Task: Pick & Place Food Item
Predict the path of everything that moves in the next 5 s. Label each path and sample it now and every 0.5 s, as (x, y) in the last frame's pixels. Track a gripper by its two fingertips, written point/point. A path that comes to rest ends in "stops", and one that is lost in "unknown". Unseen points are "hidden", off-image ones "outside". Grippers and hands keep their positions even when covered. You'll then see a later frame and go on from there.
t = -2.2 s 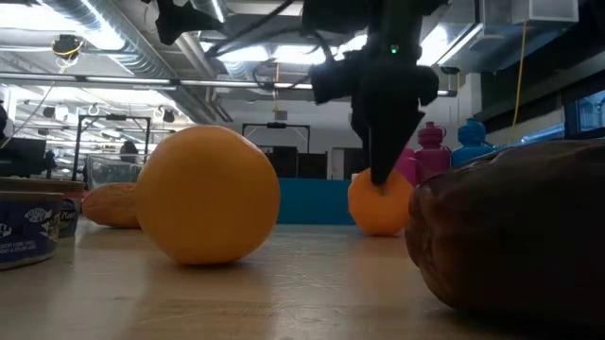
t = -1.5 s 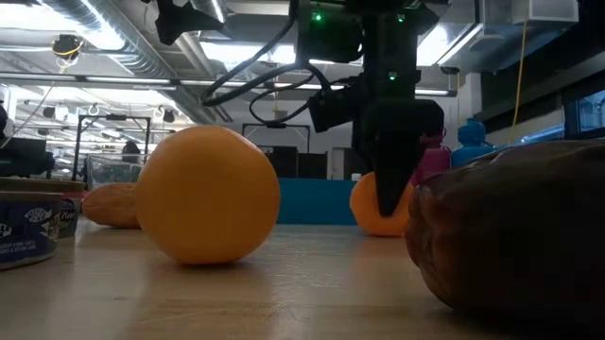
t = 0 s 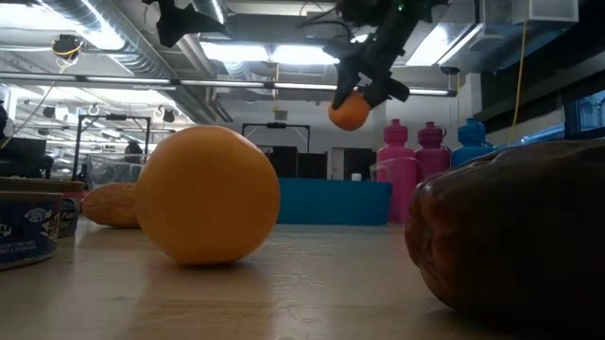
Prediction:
small orange: (349, 110) (344, 138) (337, 155) (337, 162) hidden hidden hidden hidden hidden hidden hidden
robot's left gripper: (224, 25)/outside (224, 25)/outside (224, 26)/outside (224, 25)/outside (224, 25)/outside (223, 26)/outside (217, 24)/outside (213, 30)/outside (213, 31)/outside (208, 38)/outside (203, 44)/(194, 1)
robot's right gripper: (335, 110)/(352, 119) (333, 141)/(345, 142) (333, 164)/(333, 156) (335, 172)/(332, 164) (337, 173)/(333, 162) (336, 169)/(336, 157) (322, 78)/(325, 89) outside/(373, 21) outside outside/(508, 10) outside/(539, 116)

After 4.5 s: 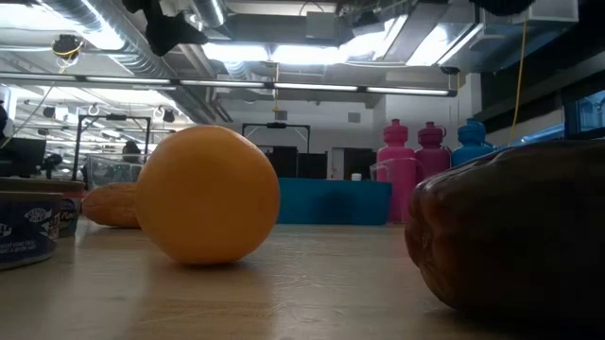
dark bell pepper: (531, 230) (531, 230) (535, 233) (552, 242) (536, 217) (445, 88) (373, 41) (355, 70) (345, 98) (327, 121) (325, 146)
robot's left gripper: (208, 38)/outside (203, 44)/(194, 1) (200, 47)/(192, 4) (193, 54)/(186, 11) (193, 54)/(186, 12) (193, 54)/(186, 11) (214, 29)/outside (220, 9)/outside (223, 14)/outside (225, 20)/outside (224, 23)/outside
robot's right gripper: outside/(508, 10) outside/(539, 116) outside/(471, 143) outside/(499, 293) outside/(530, 282) (445, 90)/(437, 112) (348, 53)/(365, 68) (329, 90)/(345, 101) (331, 112)/(344, 119) (309, 125)/(321, 130) (318, 163)/(329, 164)

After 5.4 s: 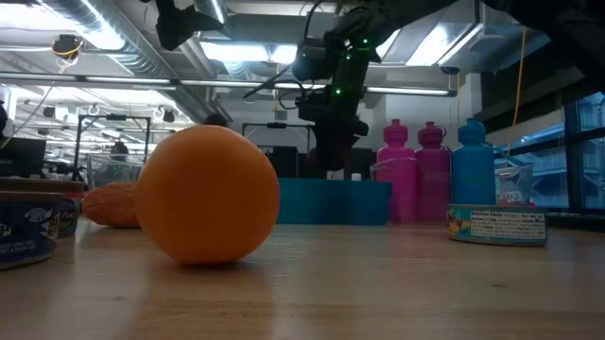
robot's left gripper: (223, 24)/outside (223, 24)/outside (223, 24)/outside (222, 25)/outside (216, 30)/outside (207, 42)/outside (200, 57)/(196, 11) (194, 68)/(188, 24) (178, 98)/(168, 66) (196, 108)/(188, 78) (199, 145)/(183, 122)
robot's right gripper: (322, 167)/(332, 167) (322, 169)/(333, 168) (316, 168)/(335, 169) (318, 166)/(336, 167) (316, 119)/(322, 121) outside outside outside outside outside outside

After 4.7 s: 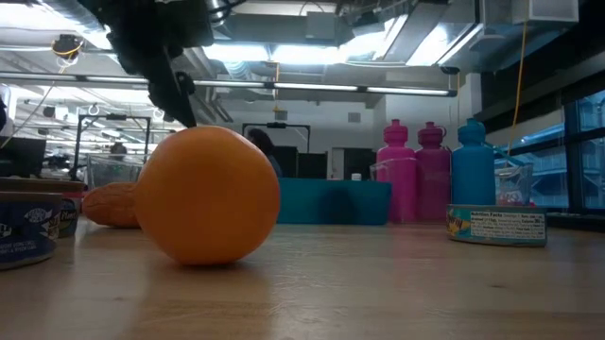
round red fruit: hidden hidden hidden hidden hidden hidden (205, 143) (250, 99) (275, 121) (274, 165) (272, 174)
robot's left gripper: (196, 123)/(182, 98) (205, 156)/(196, 132) (205, 165)/(202, 146) (205, 171)/(196, 158) (194, 213)/(178, 204) (184, 220)/(170, 214) (202, 184)/(190, 168) (272, 75)/(271, 53) (271, 126)/(277, 116) (267, 171)/(272, 165) (266, 174)/(271, 170)

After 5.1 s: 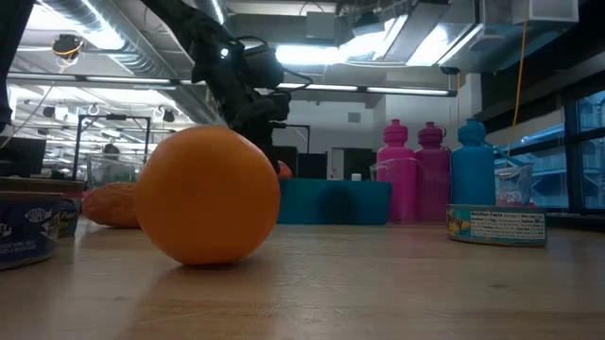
sweet potato: (130, 205) (130, 205) (130, 205) (130, 205) (130, 205) (130, 205) (130, 205) (129, 206) (128, 206) (148, 185) (208, 121)
tuna can with red label: (32, 208) (32, 208) (32, 208) (32, 208) (32, 208) (32, 208) (31, 208) (23, 208) (17, 209) stops
robot's left gripper: (266, 174)/(271, 170) (266, 174)/(273, 168) (268, 168)/(283, 155) (266, 93)/(271, 72) (188, 116)/(175, 96) (162, 160)/(139, 151) (144, 201)/(115, 200) (129, 227)/(102, 230) (127, 228)/(114, 230) (134, 222)/(123, 223) (214, 145)/(207, 141)

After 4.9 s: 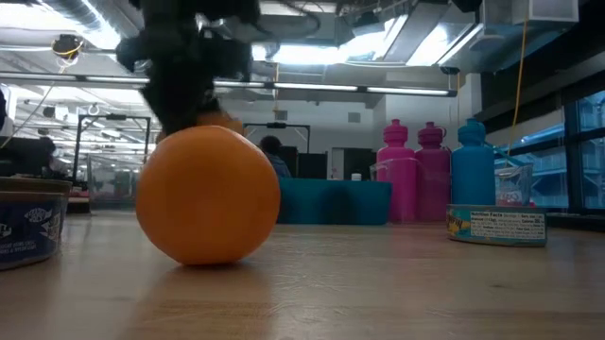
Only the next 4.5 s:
sweet potato: (199, 135) (244, 62) (264, 100) (284, 138) (282, 155) hidden hidden hidden hidden hidden
robot's left gripper: (202, 162)/(195, 158) (251, 86)/(250, 78) (282, 99)/(284, 90) (275, 150)/(277, 149) (268, 172)/(270, 173) (268, 172)/(270, 174) (269, 172)/(273, 174) (275, 141)/(282, 136) (257, 31)/(244, 3) (225, 35)/outside

